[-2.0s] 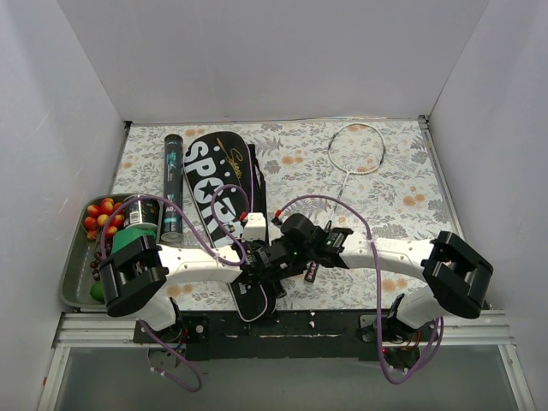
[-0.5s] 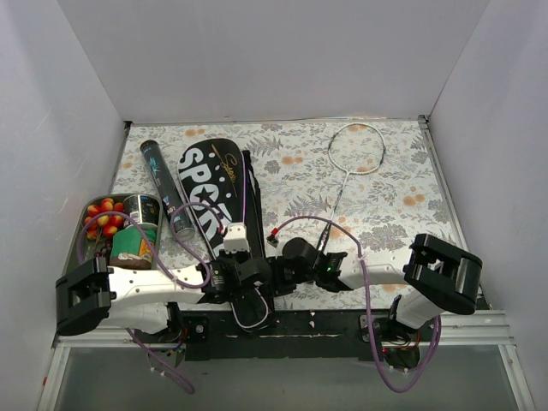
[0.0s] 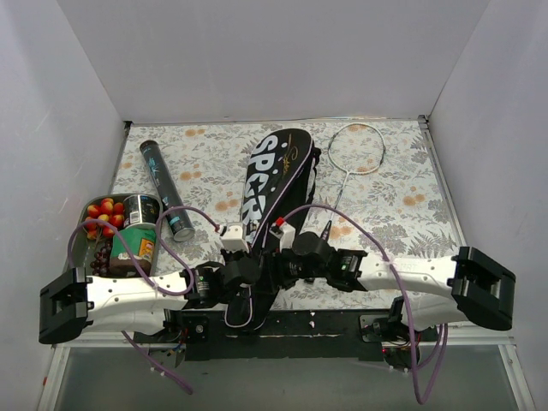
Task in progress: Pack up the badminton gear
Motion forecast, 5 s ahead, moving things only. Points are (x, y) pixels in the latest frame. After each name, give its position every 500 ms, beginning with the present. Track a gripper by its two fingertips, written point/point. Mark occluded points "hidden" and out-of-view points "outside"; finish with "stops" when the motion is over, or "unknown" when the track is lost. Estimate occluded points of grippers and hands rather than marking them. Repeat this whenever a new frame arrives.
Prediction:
white badminton racket: (339, 199) (339, 199) (339, 199) (339, 199) (339, 199) (339, 199) (339, 199) (339, 199) (343, 199) (341, 205) (338, 232)
robot's right gripper: (252, 287)/(263, 281) (262, 281)/(262, 281) (264, 285)/(264, 285) (253, 288)/(253, 288) (263, 274)/(268, 272) (329, 229)/(343, 229) (339, 202)/(353, 204) (336, 203)/(347, 205) (342, 203)/(342, 203) (345, 199)/(345, 199) (337, 237)/(337, 237)

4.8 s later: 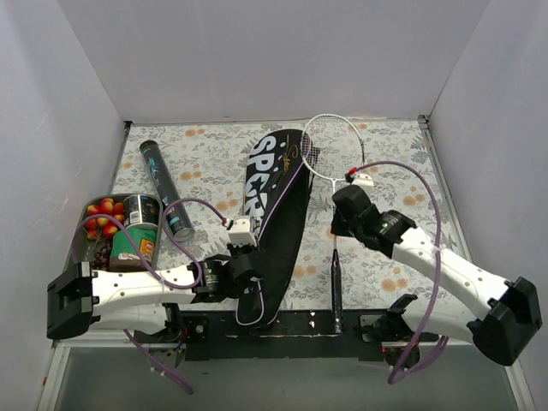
black SPORT racket bag: (277, 215) (278, 214) (278, 214) (276, 214) (266, 216) (261, 218) (264, 219) (268, 221) (273, 221) stops
white badminton racket: (334, 217) (345, 263) (337, 270) (312, 259) (292, 237) (278, 221) (280, 223) (282, 224) stops
robot's left gripper: (262, 250)/(264, 250) (269, 248)/(272, 248) (271, 247)/(273, 247) (270, 248)/(272, 248) (266, 255)/(268, 255) (265, 256)/(268, 256) (269, 257)/(272, 257) (274, 259)/(277, 259) stops
robot's right gripper: (335, 222)/(335, 222) (347, 266)/(347, 266) (338, 274)/(338, 274) (313, 262)/(313, 262) (290, 232)/(290, 232) (270, 218)/(270, 218) (263, 213)/(274, 211) (298, 237)/(312, 233) (306, 271)/(316, 269) (306, 285)/(311, 284) (301, 286)/(308, 286)

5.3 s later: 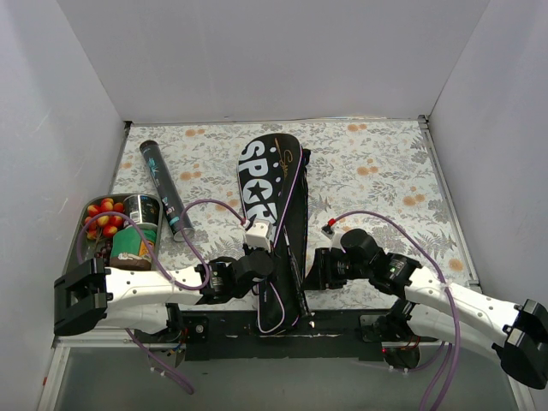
black SPORT racket bag: (275, 220) (275, 219) (276, 219) (277, 219) (276, 218) (265, 218) (278, 220) (293, 228) (314, 242) (318, 246) (319, 245)
robot's left gripper: (278, 257)/(280, 257) (278, 257)/(280, 257) (277, 257)/(280, 257) (277, 257)/(279, 257) (280, 259)/(282, 260) (274, 256)/(277, 256) (277, 257)/(279, 257) (286, 268)/(288, 269) (291, 283)/(293, 285) (290, 286)/(292, 288) (288, 272)/(305, 291)
robot's right gripper: (301, 286)/(309, 285) (296, 288)/(302, 288) (292, 290)/(298, 290) (291, 293)/(294, 293) (282, 292)/(285, 292) (273, 290)/(277, 290) (270, 284)/(283, 276) (319, 235)/(343, 231) (346, 201)/(369, 207) (348, 202)/(371, 210) (343, 227)/(365, 233)

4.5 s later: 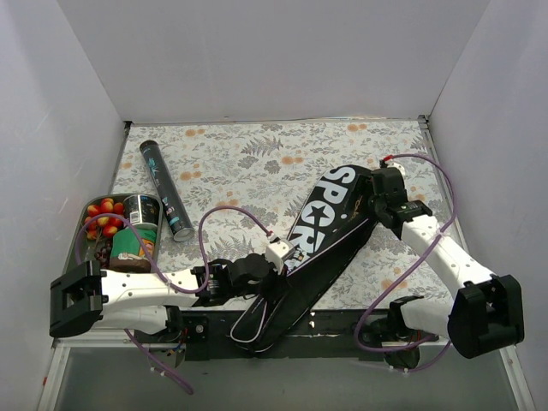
black SPORT racket bag: (319, 247) (319, 245) (319, 243) (319, 243) (318, 240) (313, 227) (308, 219) (304, 212) stops
robot's left gripper: (290, 286)/(292, 288) (289, 269)/(310, 294) (294, 276)/(312, 298) (291, 294)/(294, 297) (282, 276)/(285, 278) (269, 252)/(272, 252) (253, 235)/(256, 234) (247, 229)/(253, 228) (246, 224)/(259, 220) stops
robot's right gripper: (348, 203)/(371, 211) (343, 228)/(365, 235) (348, 219)/(364, 222) (346, 214)/(346, 214) (347, 233)/(347, 233) (345, 232)/(345, 232) (364, 218)/(373, 219) (373, 222)/(381, 222) (375, 221)/(383, 222) (377, 219)/(381, 220) (379, 219)/(379, 219)

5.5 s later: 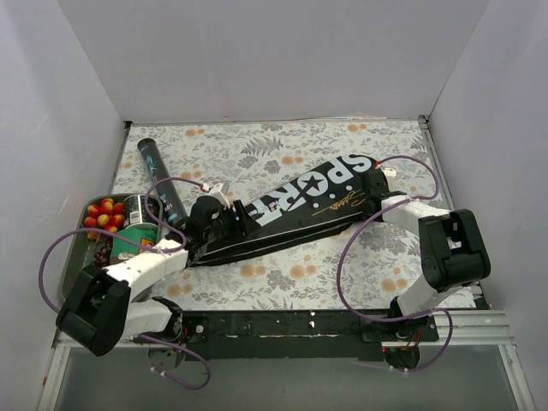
black SPORT racket bag: (303, 208) (302, 206) (302, 205) (302, 205) (302, 205) (302, 204) (301, 202) (300, 200) (299, 199) stops
robot's right gripper: (376, 216)/(376, 216) (370, 214)/(370, 214) (348, 218)/(348, 218) (352, 215)/(359, 215) (367, 209)/(375, 210) (371, 206)/(376, 206) (372, 205)/(375, 205) (372, 201)/(372, 201) (369, 200)/(369, 200) (361, 202)/(361, 202) (324, 212)/(324, 212)

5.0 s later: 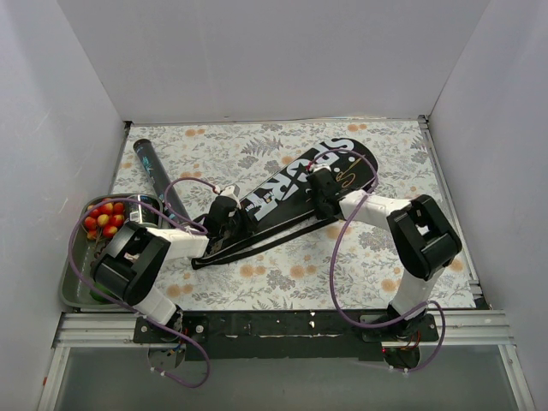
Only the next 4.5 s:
black SPORT racket bag: (295, 197) (294, 199) (292, 203) (293, 207) (300, 210) (308, 211) (319, 207) (327, 203) (318, 201) (305, 202)
robot's left gripper: (256, 230)/(258, 229) (256, 229)/(258, 229) (243, 234)/(258, 231) (237, 232)/(261, 232) (251, 236)/(269, 239) (273, 236)/(276, 236) (283, 232)/(286, 232) (291, 226)/(294, 226) (274, 222)/(277, 222) (264, 227)/(267, 226)
robot's right gripper: (323, 212)/(323, 212) (270, 238)/(270, 238) (256, 252)/(256, 252) (267, 260)/(267, 260) (277, 264)/(277, 264) (281, 266)/(281, 266) (275, 274)/(275, 274) (247, 299)/(247, 299) (277, 270)/(285, 266) (272, 262)/(281, 255)

